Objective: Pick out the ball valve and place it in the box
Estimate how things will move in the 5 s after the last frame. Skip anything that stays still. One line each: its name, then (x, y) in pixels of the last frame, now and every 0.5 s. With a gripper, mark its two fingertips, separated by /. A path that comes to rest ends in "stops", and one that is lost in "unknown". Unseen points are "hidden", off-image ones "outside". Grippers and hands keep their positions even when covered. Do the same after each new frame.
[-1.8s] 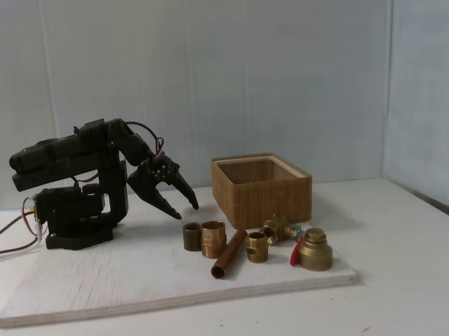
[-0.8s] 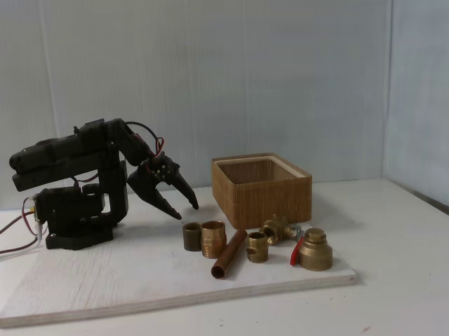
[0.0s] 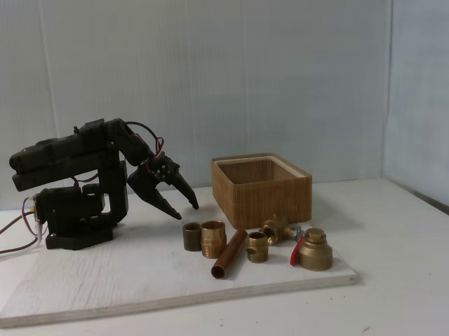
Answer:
gripper: (186, 219)/(188, 215) (186, 219)/(188, 215) (184, 217)/(185, 212) (186, 215)/(187, 210) (217, 143)/(218, 138) (201, 68)/(201, 64) (253, 92)/(257, 89) (266, 139)/(270, 136) (262, 175)/(268, 171) (256, 208)/(264, 205) (257, 210)/(265, 207)

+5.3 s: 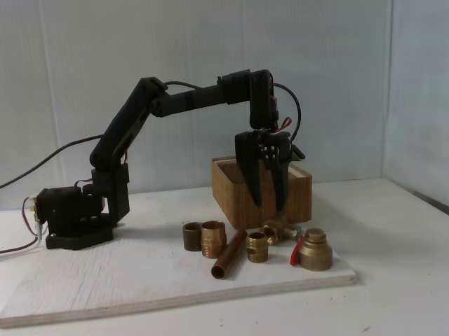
gripper: (260, 209)/(267, 206) (270, 200)/(277, 196) (281, 185)/(287, 181) (294, 161)/(293, 160) (308, 154)/(296, 159) (318, 184)/(306, 190) (334, 174)/(322, 181) (315, 182)/(305, 188) (298, 190)/(289, 194) (288, 202)/(282, 206) (288, 201)/(283, 205)

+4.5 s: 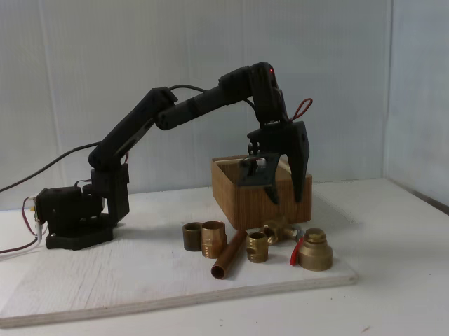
brass ball valve with red handle: (282, 233) (282, 233) (282, 233) (282, 233) (282, 233) (282, 233) (282, 234) (283, 236) (284, 238) (286, 241) (288, 244)
bell-shaped brass fitting: (315, 251) (315, 251) (315, 251) (315, 251) (315, 251) (315, 251) (315, 251) (315, 251) (320, 253) (327, 254) (333, 256)
gripper: (288, 202)/(282, 206) (288, 201)/(283, 205) (287, 208)/(282, 212) (287, 206)/(274, 218) (281, 212)/(270, 223) (288, 227)/(276, 240) (288, 229)/(275, 242) (292, 232)/(278, 245) (291, 234)/(286, 239) (291, 236)/(287, 240) (289, 244)/(277, 254)

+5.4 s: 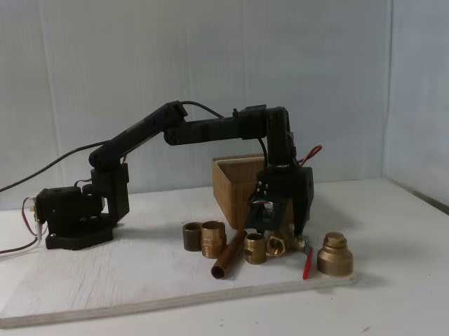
brass ball valve with red handle: (288, 244) (288, 244) (283, 244) (282, 241) (291, 231) (303, 219) (315, 208) (321, 162) (321, 126) (317, 106) (304, 96)
bell-shaped brass fitting: (335, 256) (335, 256) (335, 256) (335, 256) (352, 264) (375, 273) (397, 282) (387, 300) (427, 327) hidden (441, 330)
gripper: (287, 244)/(276, 253) (288, 244)/(283, 247) (284, 240)/(279, 243) (282, 232)/(277, 235) (299, 214)/(294, 217) (311, 195)/(306, 199) (312, 191)/(307, 195) (315, 148)/(311, 153) (312, 114)/(308, 118) (307, 94)/(304, 99) (296, 78)/(293, 84)

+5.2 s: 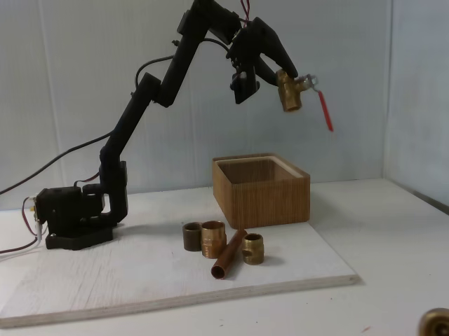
brass ball valve with red handle: (298, 92) (285, 94) (268, 69) (272, 66) (269, 52) (253, 52) (237, 97) (239, 133) (243, 150) (247, 158) (250, 165)
bell-shaped brass fitting: (441, 330) (392, 309) (388, 292) (387, 295) (392, 305) (417, 322) (445, 332) (441, 332) (422, 326) (403, 311) (387, 299)
gripper: (294, 78)/(291, 84) (286, 75)/(281, 82) (273, 50)/(268, 57) (277, 52)/(272, 55) (275, 47)/(271, 49) (260, 51)/(258, 52) (235, 97)/(233, 97) (247, 128)/(245, 127) (249, 144)/(247, 143) (248, 159)/(246, 158) (257, 166)/(254, 164)

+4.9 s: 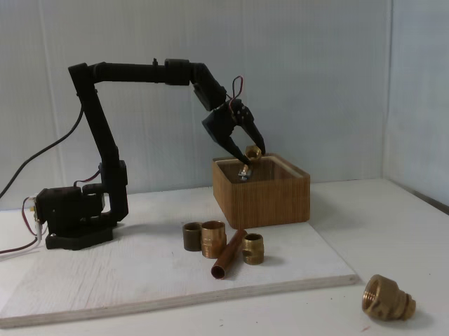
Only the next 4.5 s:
bell-shaped brass fitting: (387, 300) (387, 297) (391, 308) (410, 316) (429, 324) (448, 332) (422, 324) (402, 316) (390, 305) (389, 304)
gripper: (256, 163)/(253, 161) (257, 173)/(254, 171) (251, 173)/(248, 171) (251, 179)/(248, 177) (249, 183)/(245, 180) (255, 173)/(251, 170) (261, 114)/(257, 113) (215, 79)/(215, 79) (205, 114)/(205, 114) (211, 174)/(211, 174)

